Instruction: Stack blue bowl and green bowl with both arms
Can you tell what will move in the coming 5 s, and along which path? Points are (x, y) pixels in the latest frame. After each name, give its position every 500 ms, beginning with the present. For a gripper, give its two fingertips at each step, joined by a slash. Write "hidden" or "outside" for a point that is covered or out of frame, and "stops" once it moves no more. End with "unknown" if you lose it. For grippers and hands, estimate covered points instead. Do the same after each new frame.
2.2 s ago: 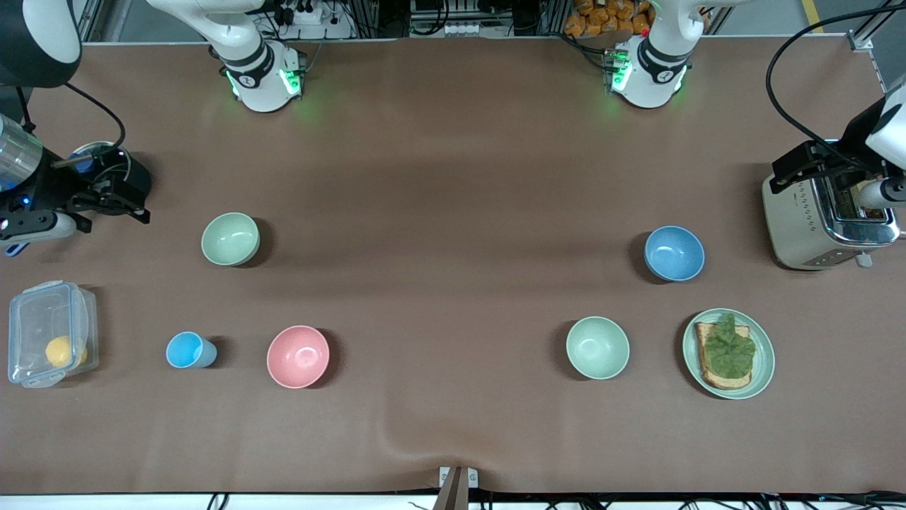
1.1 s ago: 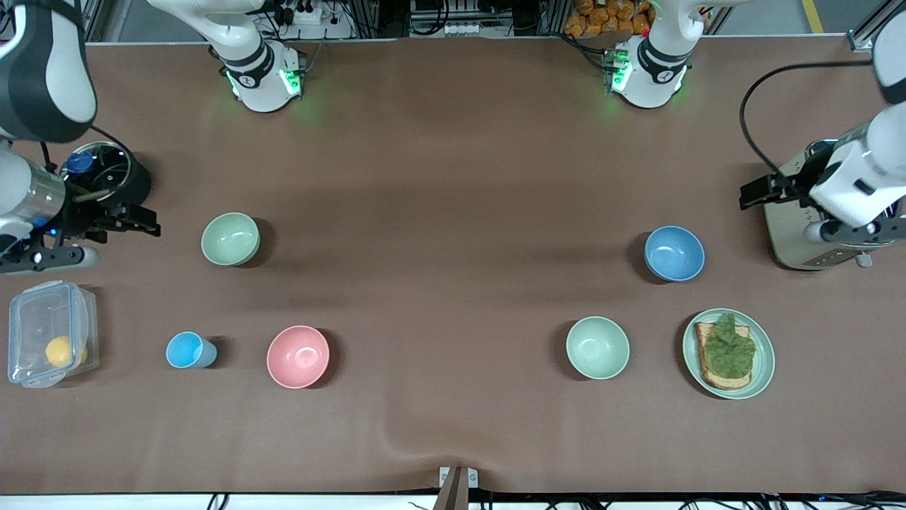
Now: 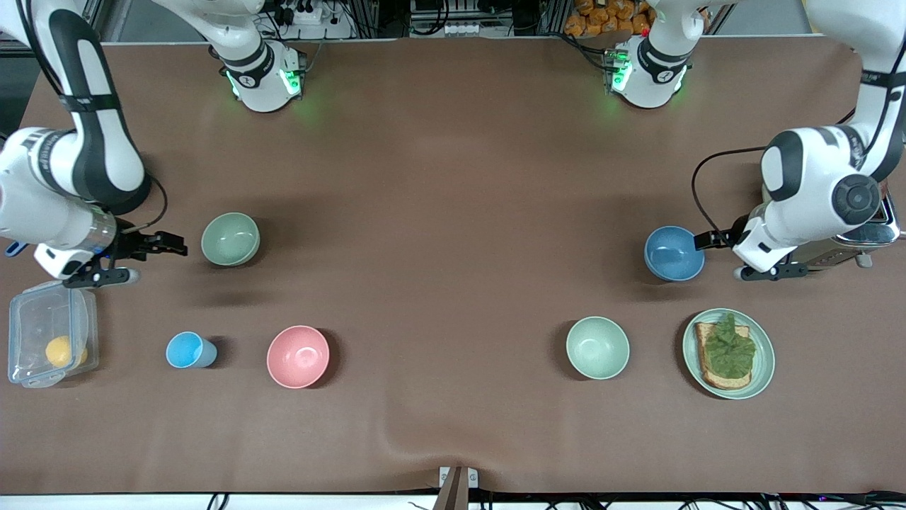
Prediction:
green bowl: (231, 239) (231, 239) (231, 239) (231, 239) (240, 241) (258, 245) (299, 244) (357, 238) (402, 232) (431, 229) (443, 227)
blue bowl: (674, 254) (674, 254) (674, 254) (675, 254) (679, 256) (687, 260) (695, 262) (697, 264) (697, 267) (679, 267) (644, 265)
robot's left gripper: (698, 247)/(734, 244) (692, 253)/(721, 251) (689, 253)/(712, 251) (698, 253)/(700, 253) (702, 257)/(704, 256) (712, 257)/(714, 257) (725, 260)/(727, 260) (724, 264)/(726, 263) (726, 267)/(729, 267) (715, 271)/(717, 271) (676, 269)/(678, 269)
robot's right gripper: (146, 256)/(184, 252) (166, 253)/(198, 250) (185, 249)/(212, 247) (199, 244)/(215, 243) (215, 245)/(216, 245) (233, 244)/(234, 244) (278, 240)/(280, 240) (341, 230)/(342, 231) (390, 218)/(391, 219) (420, 216)/(422, 216) (437, 212)/(438, 212)

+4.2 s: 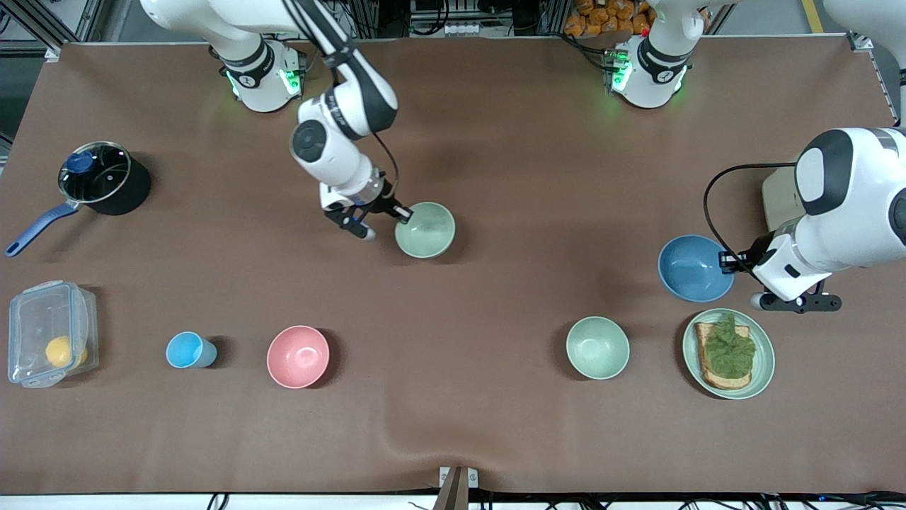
green bowl: (425, 229) (437, 228) (450, 226) (459, 225) stops
blue bowl: (697, 268) (662, 266) (627, 264) (597, 261) (583, 257) (547, 246) (506, 231) (494, 225) (478, 220) (470, 220) (463, 221)
robot's left gripper: (725, 270)/(727, 270) (695, 271)/(698, 271) (662, 267)/(664, 267) (625, 258)/(627, 258) (620, 258)/(622, 258) (573, 239)/(575, 238) (536, 225)/(538, 225) (521, 217)/(523, 217) (505, 213)/(507, 212) (494, 213)/(496, 213) (488, 214)/(490, 213)
robot's right gripper: (406, 219)/(407, 220) (429, 213)/(430, 214) (440, 212)/(441, 213) (438, 214)/(441, 216) (432, 207)/(453, 223) (416, 213)/(440, 236) (405, 219)/(422, 248) (411, 220)/(422, 252) (420, 223)/(428, 256) stops

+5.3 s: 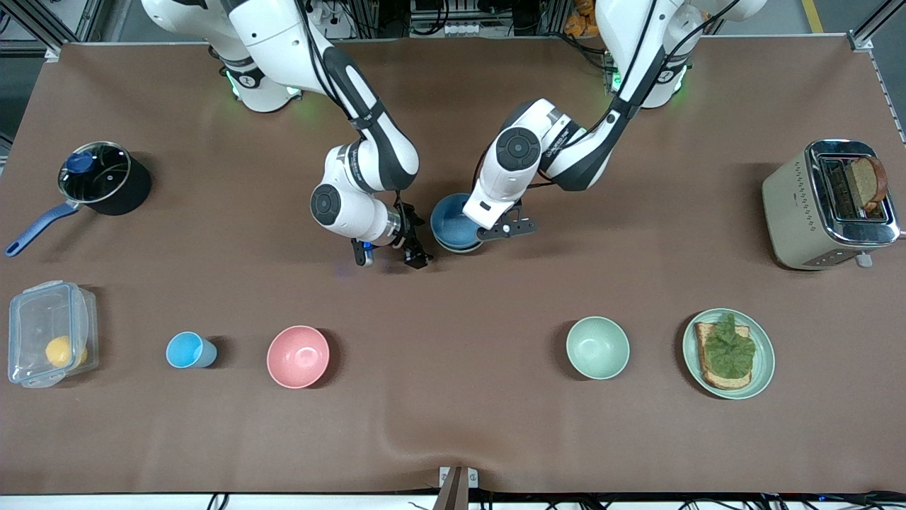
robot's left gripper: (485, 216)/(486, 216) (484, 218)/(486, 217) (477, 221)/(493, 218) (471, 228)/(508, 221) (553, 226)/(595, 211) (631, 218)/(678, 203) (712, 201)/(764, 188) (718, 195)/(771, 183) (734, 180)/(790, 171) (734, 175)/(789, 167) (737, 164)/(793, 156)
robot's right gripper: (422, 225)/(430, 257) (423, 225)/(431, 257) (423, 224)/(431, 257) (424, 225)/(432, 257) (424, 222)/(432, 255) (380, 218)/(394, 251) (313, 212)/(333, 246) (240, 206)/(272, 238) (126, 215)/(167, 238) (48, 212)/(99, 217) (66, 215)/(117, 215)

